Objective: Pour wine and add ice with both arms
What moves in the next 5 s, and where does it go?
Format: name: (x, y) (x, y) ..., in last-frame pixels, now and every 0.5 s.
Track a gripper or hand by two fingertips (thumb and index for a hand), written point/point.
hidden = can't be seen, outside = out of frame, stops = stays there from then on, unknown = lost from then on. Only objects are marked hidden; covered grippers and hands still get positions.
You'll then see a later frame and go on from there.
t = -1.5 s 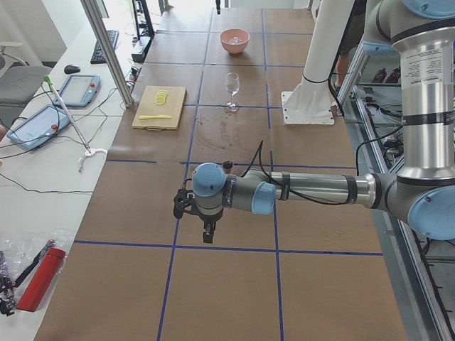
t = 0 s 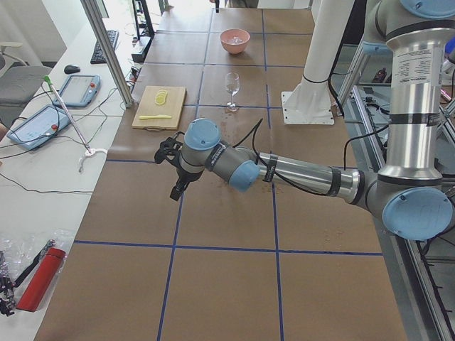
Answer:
hand on the left: outside outside outside outside outside (46, 22)/(44, 27) (55, 51)/(53, 57) (61, 55)/(62, 61) (67, 60)/(71, 64) (74, 64)/(79, 67) (74, 64)/(80, 67)
hand on the right: outside outside outside outside outside outside (80, 9)/(83, 11) (67, 11)/(70, 13) (53, 13)/(56, 15) (40, 16)/(43, 18) outside
robot's left gripper: (177, 197)/(190, 178) (181, 198)/(196, 182) (202, 197)/(215, 183) (217, 200)/(228, 185) (226, 194)/(234, 179) (230, 190)/(237, 174) (231, 185)/(237, 170) (227, 183)/(232, 168) (223, 182)/(226, 167) (222, 181)/(224, 168) (221, 179)/(222, 172)

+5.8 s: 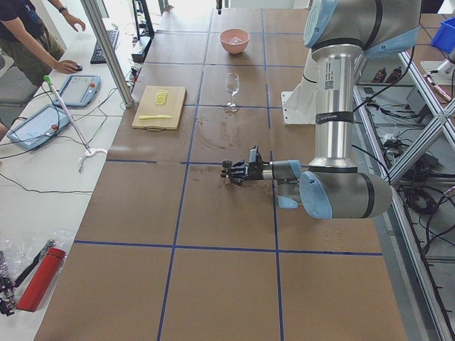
steel jigger: (227, 171) (229, 146) (231, 121) (231, 107) (232, 96) (232, 86) (232, 82) (232, 81) (232, 80) stops
hand on the right: (77, 31)/(84, 31) (83, 36)/(90, 34) (89, 41)/(95, 38) (90, 44)/(97, 41) (90, 46)/(97, 44) (89, 48)/(98, 47) (69, 37)/(76, 37) (38, 19)/(41, 21) (36, 18)/(39, 21) stops
robot's left gripper: (221, 174)/(222, 171) (223, 152)/(224, 149) (226, 123)/(227, 121) (224, 107)/(226, 105) (225, 96)/(227, 94) (226, 88)/(229, 87) (226, 85)/(229, 85) (227, 86)/(229, 87) (225, 86)/(228, 87) (224, 86)/(226, 88) (221, 85)/(224, 87)

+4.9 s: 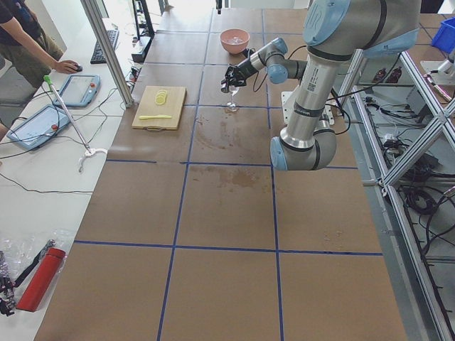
steel jigger: (229, 79) (228, 77) (226, 76) (225, 78) (225, 97) (224, 131) (223, 165) (225, 161) stops
hand on the left: (74, 64)/(80, 67) (74, 64)/(80, 67) (74, 64)/(80, 67) (74, 64)/(80, 67) (74, 64)/(80, 67) (73, 64)/(79, 68) (70, 62)/(74, 67) (50, 44)/(50, 50) (40, 34)/(38, 41) (47, 37)/(46, 43) (53, 39)/(53, 45)
hand on the right: (34, 19)/(37, 22) (34, 19)/(37, 22) (33, 19)/(36, 22) (33, 19)/(36, 22) (33, 19)/(36, 22) (37, 19)/(40, 22) (46, 19)/(50, 21) (85, 20)/(91, 20) (109, 21)/(116, 20) outside outside
robot's left gripper: (222, 85)/(224, 87) (220, 83)/(222, 86) (219, 82)/(222, 84) (218, 80)/(221, 81) (219, 98)/(221, 97) (220, 141)/(222, 139) (217, 169)/(219, 167) (220, 163)/(222, 160) stops

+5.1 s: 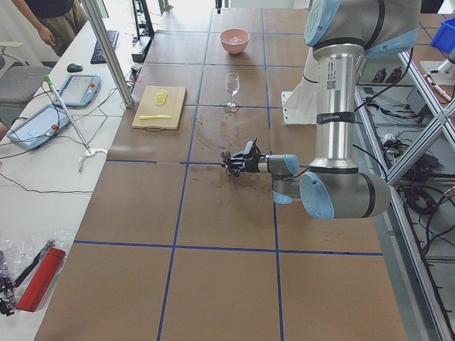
robot's left gripper: (222, 165)/(223, 162) (222, 167)/(224, 163) (222, 172)/(227, 161) (230, 179)/(238, 165) (239, 192)/(249, 178) (231, 208)/(242, 192) (221, 215)/(232, 196) (224, 224)/(234, 204) stops
robot's right gripper: (219, 14)/(217, 9) (219, 14)/(216, 9) (219, 14)/(216, 9) (219, 14)/(216, 9) (218, 13)/(216, 9) (222, 13)/(221, 9) (229, 28)/(230, 23) (232, 39)/(234, 33) (235, 41)/(237, 35) (236, 42)/(238, 37) (237, 42)/(237, 40)

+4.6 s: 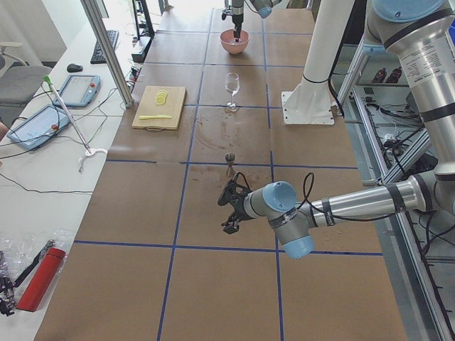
clear ice cube: (236, 40) (236, 40) (234, 45) (231, 51) (230, 57) (230, 63) (231, 69) (231, 75) (231, 82) (232, 89) (232, 89)
robot's left gripper: (224, 225)/(233, 204) (223, 226)/(233, 205) (222, 225)/(233, 204) (223, 225)/(234, 204) (222, 224)/(233, 203) (222, 223)/(233, 202) (222, 222)/(233, 202) (222, 222)/(233, 202) (221, 223)/(232, 202) (216, 226)/(226, 205) (199, 231)/(209, 210)
robot's right gripper: (237, 42)/(238, 39) (236, 42)/(237, 40) (231, 36)/(231, 34) (225, 41)/(226, 40) (228, 62)/(230, 62) (226, 70)/(228, 69) (229, 73)/(231, 72) (230, 74)/(233, 73) (224, 59)/(231, 58) (214, 31)/(218, 28) (206, 7)/(208, 4)

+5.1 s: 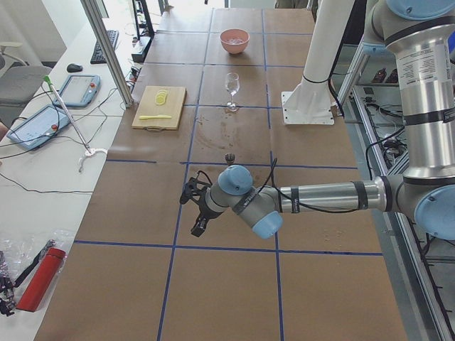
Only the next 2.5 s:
robot's left gripper: (195, 231)/(205, 210) (182, 228)/(191, 206) (186, 215)/(195, 192) (178, 210)/(189, 189) (196, 220)/(205, 197) (199, 225)/(209, 202)
robot's right gripper: (206, 5)/(207, 1) outside outside stops

